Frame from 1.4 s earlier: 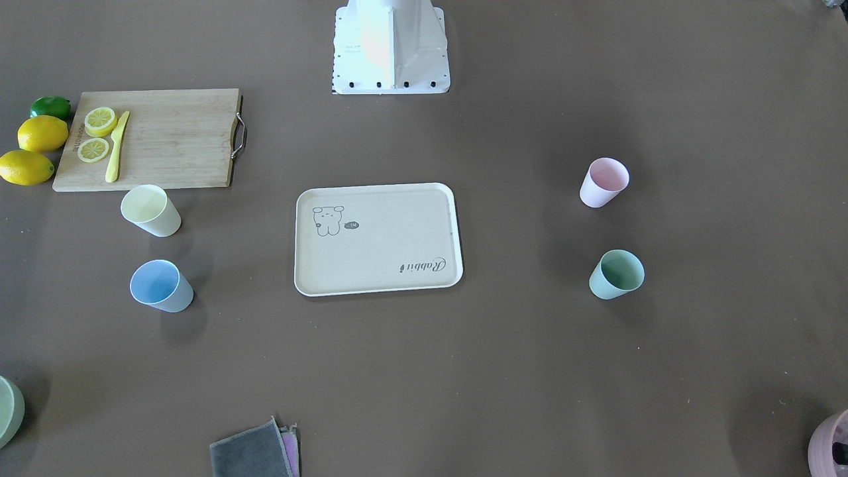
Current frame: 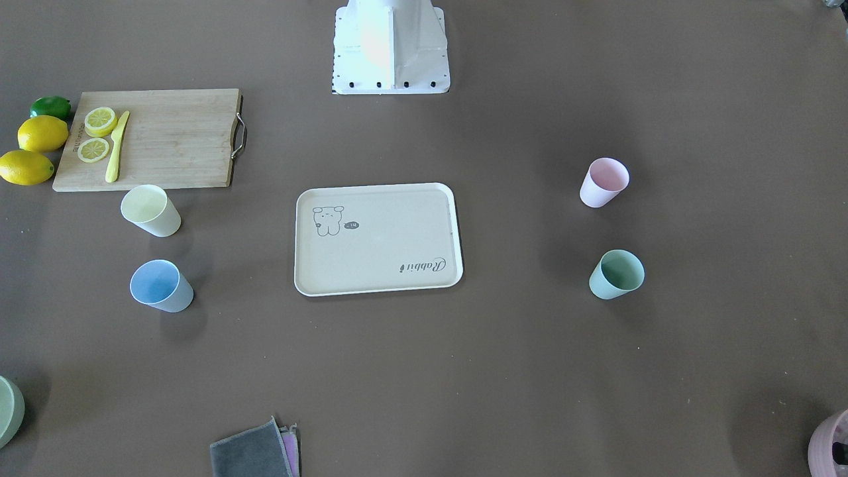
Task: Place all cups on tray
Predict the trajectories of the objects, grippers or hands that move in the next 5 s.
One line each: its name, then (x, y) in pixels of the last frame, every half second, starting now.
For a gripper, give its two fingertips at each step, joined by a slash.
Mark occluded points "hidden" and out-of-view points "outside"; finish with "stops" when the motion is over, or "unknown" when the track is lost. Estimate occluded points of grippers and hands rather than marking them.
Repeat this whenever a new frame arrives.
robot's left gripper: outside outside outside outside outside outside outside outside/(835, 221) (769, 221)/(724, 217) (675, 192)/(634, 188) (657, 188)/(617, 184)

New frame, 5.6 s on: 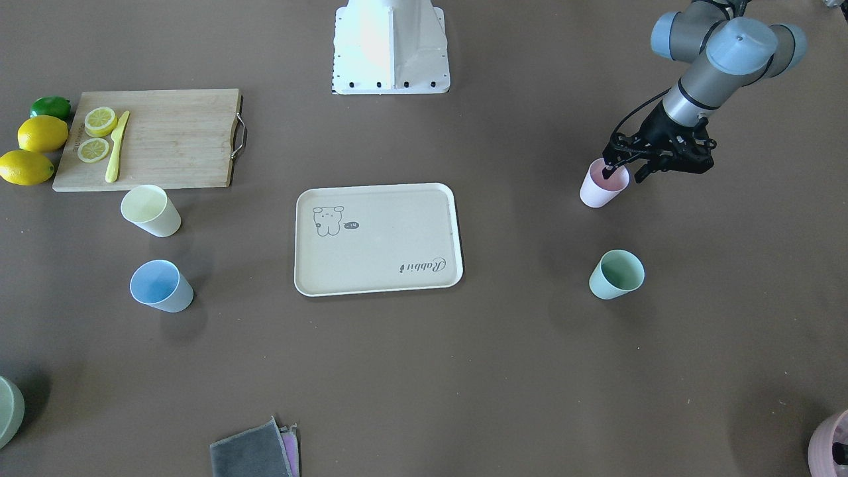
pink cup: (604, 183) (592, 184) (576, 186) (528, 187) (480, 188) (447, 188) (440, 188) (433, 188) (428, 190) (424, 194) (420, 197)
pale yellow cup: (151, 211) (151, 211) (151, 211) (151, 211) (151, 211) (153, 210) (158, 208) (163, 206) (180, 202) (204, 196) (227, 190)
robot's left gripper: (639, 180)/(604, 176) (613, 180)/(612, 180) (586, 194)/(585, 194) (518, 199)/(517, 199) (472, 189)/(471, 190) (468, 188)/(467, 188) (466, 187)/(465, 187) (454, 185)/(453, 185) (445, 190)/(444, 190) (439, 194)/(436, 194) (452, 196)/(427, 196)
robot's right gripper: outside outside (32, 239)/outside (95, 233)/(41, 238) (130, 218)/(79, 224) (140, 204)/(90, 211) (150, 210)/(118, 213) (150, 212)/(148, 212) (146, 202)/(144, 203) (161, 201)/(159, 201) (211, 196)/(209, 196)

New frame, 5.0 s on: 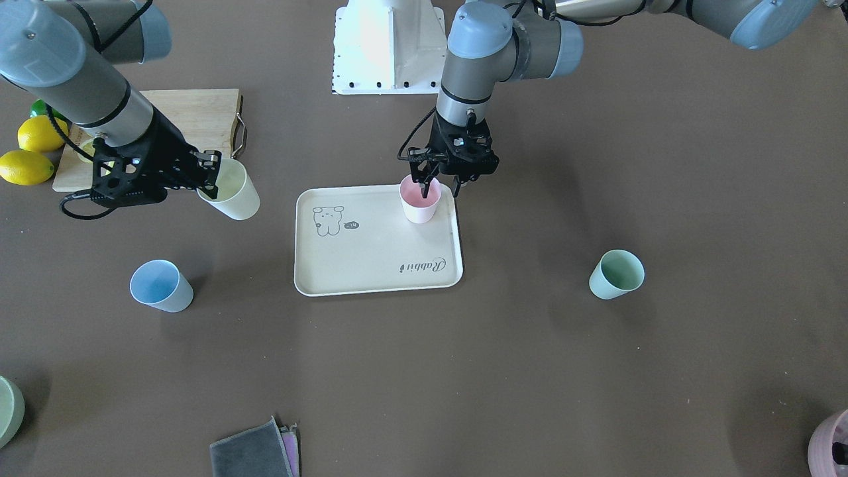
pale yellow cup: (229, 189) (271, 194) (313, 199) (323, 200) stops
green cup: (616, 274) (616, 274) (616, 274) (616, 274) (616, 274) (616, 274) (616, 274) (613, 274) (587, 277) (553, 276) (525, 265)
robot's left gripper: (454, 196)/(427, 197) (504, 208)/(456, 207) (606, 243)/(553, 238) (703, 279)/(646, 270) (719, 302)/(664, 294) (691, 294)/(643, 288) (671, 282)/(629, 276) (633, 278)/(626, 277) (610, 285)/(608, 285) (571, 276)/(570, 276) (543, 263)/(542, 263)
robot's right gripper: (216, 195)/(214, 196) (275, 200)/(273, 200) (303, 204)/(301, 204) (314, 202)/(310, 202) (323, 202)/(297, 204) (307, 209)/(257, 211) (280, 219)/(228, 219) (231, 233)/(175, 234) (157, 259)/(95, 261) (142, 295)/(83, 299) (157, 294)/(104, 299)

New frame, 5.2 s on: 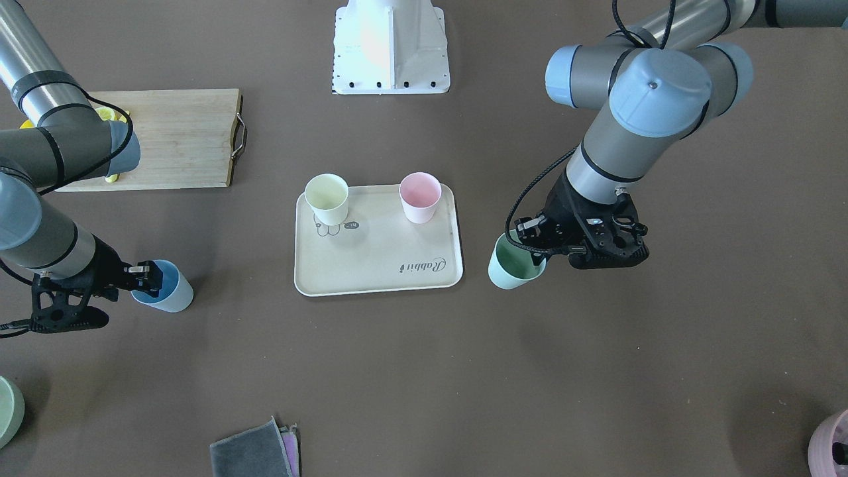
green cup: (515, 261) (480, 250) (445, 239) (431, 247) stops
blue cup: (162, 286) (164, 284) (167, 281) (173, 277) (202, 270) (254, 261) (293, 258) (326, 262) stops
robot's left gripper: (539, 261)/(538, 261) (500, 249)/(498, 249) (465, 237)/(464, 237) (450, 246)/(449, 246) (454, 253)/(442, 254) (498, 257)/(448, 257) (588, 261)/(532, 255) (623, 261)/(566, 251) (629, 257)/(572, 246) (642, 240)/(585, 228) (702, 244)/(644, 235)
robot's right gripper: (156, 293)/(117, 297) (155, 292)/(152, 293) (155, 290)/(153, 290) (153, 285)/(151, 286) (178, 282)/(176, 282) (242, 269)/(240, 269) (289, 265)/(288, 266) (313, 266)/(312, 266) (327, 266)/(306, 267) (316, 262)/(264, 262) (178, 270)/(121, 277)

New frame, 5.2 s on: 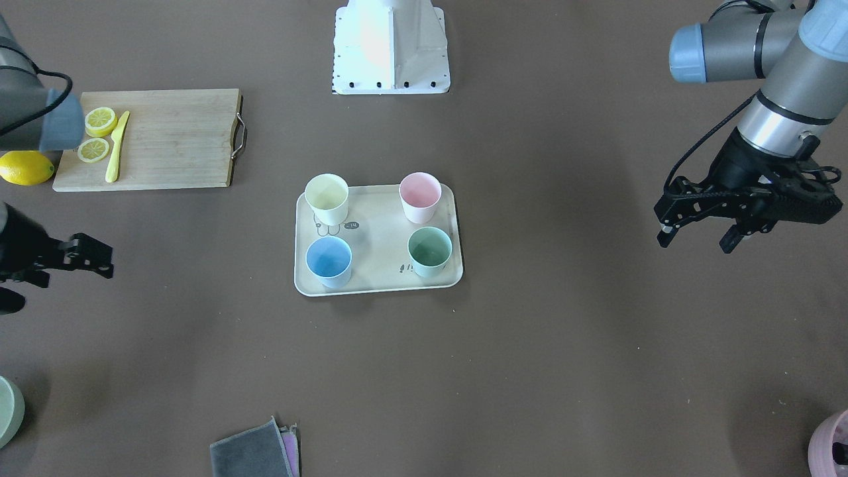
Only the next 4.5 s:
robot's left gripper: (721, 250)/(663, 243) (829, 242)/(768, 238) outside outside outside outside outside outside stops
robot's right gripper: (118, 273)/(58, 282) outside outside outside outside outside outside outside stops

